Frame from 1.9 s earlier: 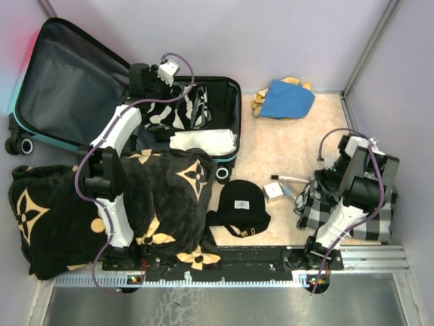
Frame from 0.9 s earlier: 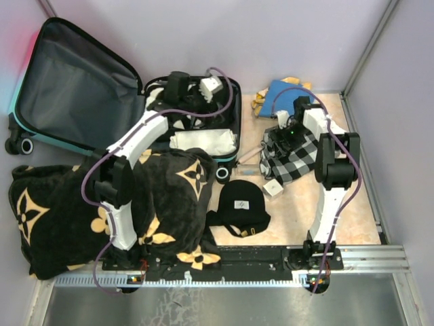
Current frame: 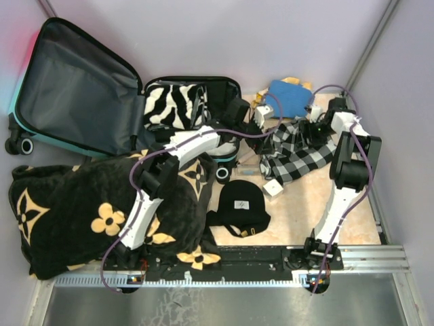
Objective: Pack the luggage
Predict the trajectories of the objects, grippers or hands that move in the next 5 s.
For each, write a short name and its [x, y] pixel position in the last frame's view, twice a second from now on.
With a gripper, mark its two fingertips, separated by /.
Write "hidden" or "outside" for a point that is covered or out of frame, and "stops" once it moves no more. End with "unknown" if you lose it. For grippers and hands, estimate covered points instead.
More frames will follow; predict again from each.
black and white checkered shirt: [297, 152] [312, 162] [315, 173] [312, 173] [312, 170] [309, 168] [304, 166] [302, 165] [310, 153] [304, 123] [259, 107]
robot's left gripper: [265, 140]/[274, 152] [268, 146]/[276, 157] [272, 153]/[280, 165] [268, 149]/[278, 158] [272, 144]/[285, 149] [266, 151]/[280, 154] [270, 152]/[282, 156] [281, 156]/[281, 156] [293, 144]/[293, 144] [292, 113]/[292, 113] [224, 83]/[224, 83]
robot's right gripper: [297, 148]/[309, 147] [324, 170]/[337, 175] [302, 173]/[313, 171] [278, 171]/[285, 171] [306, 154]/[325, 158] [337, 176]/[358, 187] [327, 172]/[343, 182] [325, 174]/[327, 175] [333, 162]/[335, 162] [334, 127]/[335, 127] [269, 94]/[270, 94]

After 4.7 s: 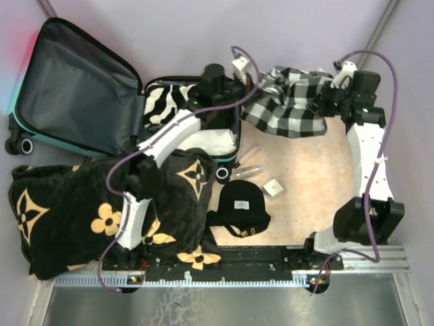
black and white checkered shirt: [288, 103] [234, 110] [201, 115] [198, 119] stops
robot's left gripper: [266, 92]/[266, 92] [196, 88]/[196, 88] [179, 119]/[179, 119] [174, 122]/[174, 122] [152, 102]/[169, 107] [172, 110]/[180, 115] [168, 131]/[173, 133] [164, 126]/[175, 132] [188, 114]/[195, 131] [237, 172]/[233, 189] [234, 184]/[229, 203]
robot's right gripper: [309, 106]/[310, 106] [237, 95]/[238, 95] [221, 122]/[222, 122] [217, 129]/[225, 130] [221, 115]/[239, 109] [222, 122]/[226, 119] [213, 132]/[222, 126] [219, 127]/[232, 116] [249, 132]/[261, 120] [266, 163]/[280, 152] [279, 167]/[294, 158]

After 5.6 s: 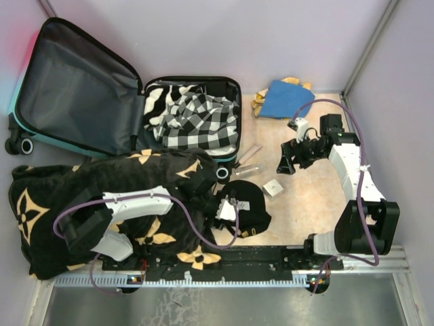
black baseball cap: [243, 209] [244, 211] [223, 117] [206, 99] [208, 112] [207, 113] stops
small white box: [273, 190] [275, 189] [275, 189] [275, 189] [275, 189] [275, 189] [275, 189] [275, 189] [275, 189] [261, 187] [257, 188]
robot's left gripper: [234, 205]/[227, 226] [233, 201]/[233, 201] [207, 110]/[207, 110] [190, 92]/[190, 92] [193, 115]/[195, 135] [195, 96]/[200, 110] [202, 114]/[209, 127] [203, 105]/[209, 121] [239, 138]/[238, 159] [247, 159]/[244, 177] [253, 169]/[250, 189]
robot's right gripper: [278, 171]/[293, 163] [278, 170]/[293, 163] [277, 165]/[292, 159] [276, 155]/[291, 150] [276, 152]/[292, 147] [278, 151]/[293, 144] [278, 153]/[293, 146] [277, 157]/[292, 149] [285, 190]/[292, 181] [269, 197]/[272, 193] [277, 186]/[283, 182]

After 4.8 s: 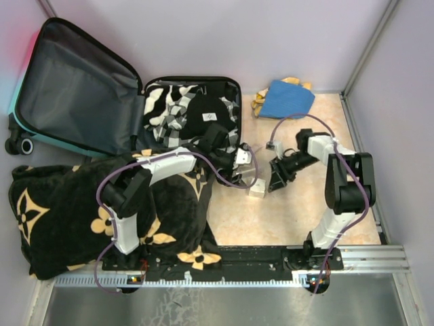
small white box: [257, 188] [258, 187] [258, 186] [203, 149] [150, 123] [151, 136] [153, 144] stops
clear plastic bottle: [249, 171] hidden hidden hidden [249, 171] [249, 171] [249, 171] [249, 171] [250, 172] [252, 170] [249, 149]
robot's left gripper: [250, 166]/[247, 185] [256, 181]/[252, 200] [257, 183]/[255, 195] [232, 126]/[234, 137] [142, 121]/[150, 128] [138, 127]/[149, 138] [181, 120]/[188, 135] [246, 146]/[247, 162] [253, 164]/[253, 178] [256, 175]/[255, 183] [253, 139]/[253, 148]
robot's right gripper: [269, 191]/[273, 186] [283, 174]/[291, 170] [284, 170]/[294, 165] [280, 159]/[294, 152] [271, 155]/[284, 146] [267, 153]/[280, 145] [267, 154]/[280, 146] [273, 160]/[289, 154] [280, 158]/[297, 153] stops

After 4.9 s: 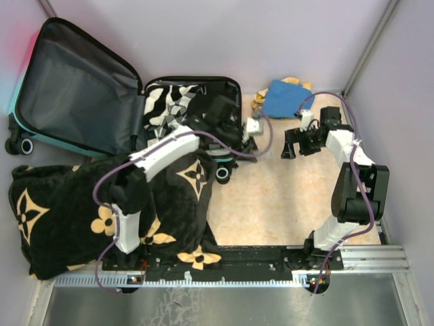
clear plastic bottle: [256, 157] [201, 123] [161, 133] [163, 143] stops
pink tube with black cap: [248, 156] [248, 156] [248, 156] [248, 156] [248, 156] [248, 156] [248, 156] [249, 158] [252, 153] [246, 137] [191, 115]
robot's left gripper: [257, 151]/[257, 160] [202, 110]/[204, 117] [160, 128]/[163, 136] [166, 117]/[171, 135] [222, 104]/[231, 119] [249, 132]/[258, 145] [253, 144]/[264, 157] [249, 149]/[261, 160] [259, 168]/[260, 169] [262, 129]/[263, 130] [193, 118]/[193, 118]
robot's right gripper: [282, 157]/[300, 152] [282, 157]/[299, 152] [277, 159]/[294, 153] [275, 156]/[291, 149] [273, 153]/[290, 146] [277, 150]/[295, 144] [302, 148]/[324, 146] [301, 148]/[322, 147] [300, 148]/[321, 147] [297, 144]/[317, 142] [279, 132]/[296, 126]

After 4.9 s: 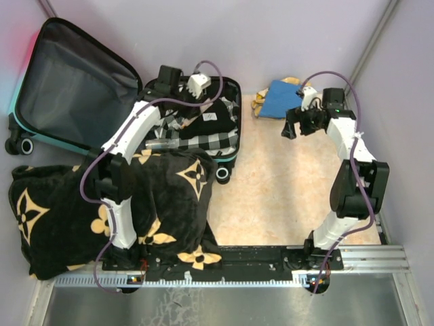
black and white checkered shirt: [196, 122] [196, 122] [196, 122] [196, 122] [196, 122] [196, 122] [196, 122] [200, 128] [204, 131] stops
black baseball cap: [207, 116] [207, 116] [207, 116] [207, 116] [207, 116] [207, 116] [207, 116] [212, 122] [216, 125] stops
pink tube with black cap: [196, 114] [166, 117] [174, 118] [180, 130] [180, 130] [180, 130] [180, 130] [184, 133] [187, 135] stops
teal hard-shell suitcase: [122, 101] [122, 101] [122, 101] [122, 101] [122, 101] [122, 101] [123, 101] [129, 101] [136, 102] stops
robot's left gripper: [201, 112]/[201, 113] [169, 111]/[170, 111] [178, 129]/[181, 129] [173, 123]/[182, 125] [147, 102]/[162, 107] [133, 93]/[151, 99] [117, 87]/[137, 93] [106, 86]/[127, 90] [23, 63]/[54, 63] [5, 75]/[32, 75] [32, 80]/[32, 80]
robot's right gripper: [283, 134]/[300, 128] [267, 126]/[283, 119] [266, 127]/[282, 120] [261, 128]/[276, 121] [240, 117]/[253, 112] [235, 101]/[243, 103] [240, 100]/[241, 100] [249, 107]/[250, 108] [255, 112]/[256, 113] stops

